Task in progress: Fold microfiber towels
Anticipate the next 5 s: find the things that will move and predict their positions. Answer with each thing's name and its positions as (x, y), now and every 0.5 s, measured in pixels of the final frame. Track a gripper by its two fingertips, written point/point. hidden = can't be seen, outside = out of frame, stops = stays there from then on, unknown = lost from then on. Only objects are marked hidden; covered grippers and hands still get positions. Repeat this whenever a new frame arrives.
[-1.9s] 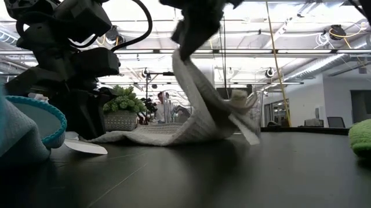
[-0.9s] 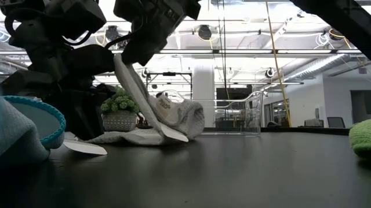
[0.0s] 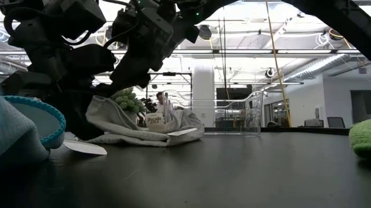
white waffle towel: (143, 125) (123, 125) (120, 125) (120, 128) (120, 127) (120, 125) (119, 126) stops
left gripper: (89, 140)/(100, 137) (57, 117)/(63, 113) (55, 105)/(66, 101) (42, 93)/(58, 94) (37, 87)/(55, 89) (31, 86)/(49, 88) (27, 90)/(45, 93) (27, 97)/(45, 99) (39, 97)/(55, 98) (52, 98)/(65, 98) (61, 100)/(72, 100)
right gripper: (108, 97)/(105, 92) (134, 86)/(133, 82) (164, 103)/(157, 102) (181, 124)/(167, 123) (163, 134)/(152, 125) (146, 125)/(138, 114) (134, 117)/(129, 104) (126, 109)/(126, 96) (126, 104)/(125, 93) (126, 99)/(124, 89) (125, 103)/(121, 93)

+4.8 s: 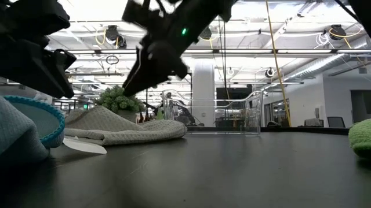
white waffle towel: (118, 128) (118, 128) (118, 128) (118, 128) (119, 125) (124, 107) (126, 103) (128, 100) (132, 102) (135, 104) (139, 107)
left gripper: (60, 98)/(71, 98) (63, 104)/(73, 102) (65, 108)/(74, 106) (64, 108)/(74, 107) (61, 107)/(72, 105) (60, 99)/(74, 95) (61, 100)/(72, 96) (61, 100)/(71, 96) (63, 107)/(71, 103) (65, 115)/(71, 112) (70, 119)/(74, 116)
right gripper: (126, 96)/(123, 87) (123, 112)/(118, 101) (118, 129)/(113, 116) (110, 145)/(110, 132) (112, 130)/(111, 124) (121, 68)/(118, 62) (127, 59)/(125, 53) (134, 50)/(131, 44) (139, 53)/(136, 47) (143, 58)/(141, 52) (148, 63)/(145, 58)

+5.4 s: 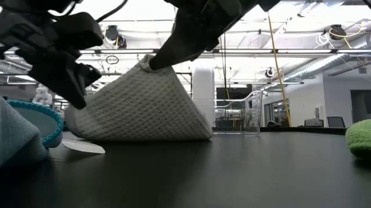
white waffle towel: (141, 107) (148, 110) (162, 115) (172, 122) (166, 128) (170, 128) (172, 128) stops
left gripper: (81, 109)/(85, 106) (94, 101)/(98, 98) (119, 108)/(123, 105) (139, 117)/(143, 115) (138, 123)/(143, 121) (150, 119)/(154, 117) (155, 115)/(160, 113) (151, 112)/(156, 110) (146, 108)/(152, 107) (144, 119)/(150, 118) (144, 128)/(151, 126)
right gripper: (152, 69)/(150, 64) (176, 80)/(173, 75) (192, 93)/(189, 88) (209, 108)/(207, 104) (229, 127)/(228, 124) (220, 114)/(218, 111) (215, 110)/(213, 105) (218, 118)/(215, 111) (220, 126)/(217, 117) (222, 130)/(216, 118) (223, 132)/(215, 118)

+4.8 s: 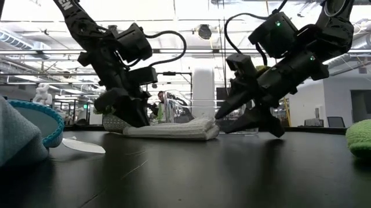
white waffle towel: (172, 130) (174, 130) (174, 130) (174, 130) (174, 131) (174, 131) (173, 130) (172, 130) (176, 126) (177, 122) (176, 119)
left gripper: (143, 128)/(150, 127) (146, 128)/(152, 126) (150, 127)/(155, 125) (154, 126)/(158, 124) (158, 126)/(161, 123) (158, 125)/(161, 123) (156, 126)/(159, 124) (153, 127)/(157, 126) (153, 120)/(158, 117) (151, 118)/(158, 111) (148, 124)/(156, 112)
right gripper: (223, 132)/(216, 118) (223, 132)/(214, 119) (221, 134)/(212, 121) (217, 136)/(210, 124) (213, 139)/(208, 128) (207, 135)/(204, 121) (203, 136)/(201, 124) (200, 139)/(198, 131) (201, 124)/(199, 120) (201, 109)/(198, 105) (198, 102)/(195, 98)

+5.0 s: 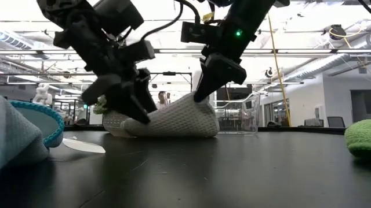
white waffle towel: (176, 119) (174, 119) (172, 106) (182, 88) (193, 75) (198, 94) (201, 106) (199, 106) (197, 113) stops
left gripper: (147, 123)/(156, 112) (153, 134)/(156, 117) (158, 96)/(160, 90) (170, 79)/(173, 75) (182, 69)/(184, 65) (186, 88)/(189, 85) (189, 98)/(191, 96) (187, 98)/(190, 94) (180, 105)/(183, 99) (181, 103)/(184, 98) (180, 94)/(185, 89)
right gripper: (198, 102)/(195, 98) (198, 102)/(195, 98) (202, 96)/(199, 92) (208, 78)/(206, 74) (215, 64)/(212, 61) (220, 83)/(217, 80) (222, 94)/(220, 91) (223, 94)/(221, 91) (237, 106)/(235, 102) stops

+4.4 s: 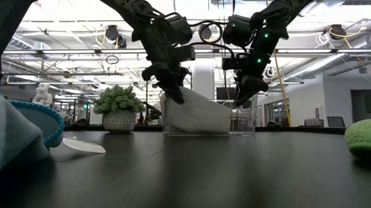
left gripper: (181, 104)/(184, 99) (180, 95)/(185, 90) (179, 86)/(185, 82) (173, 79)/(182, 75) (153, 81)/(159, 77) (134, 89)/(139, 89) (111, 98)/(127, 102) (102, 102)/(122, 106) (101, 103)/(121, 108) (101, 104)/(120, 108) (98, 106)/(119, 111)
right gripper: (236, 107)/(234, 103) (235, 107)/(233, 103) (234, 107)/(232, 103) (231, 104)/(229, 100) (215, 88)/(213, 85) (206, 82)/(203, 79) (194, 96)/(191, 93) (193, 99)/(191, 97) (190, 99)/(188, 96) (191, 108)/(189, 105) (189, 119)/(188, 116)

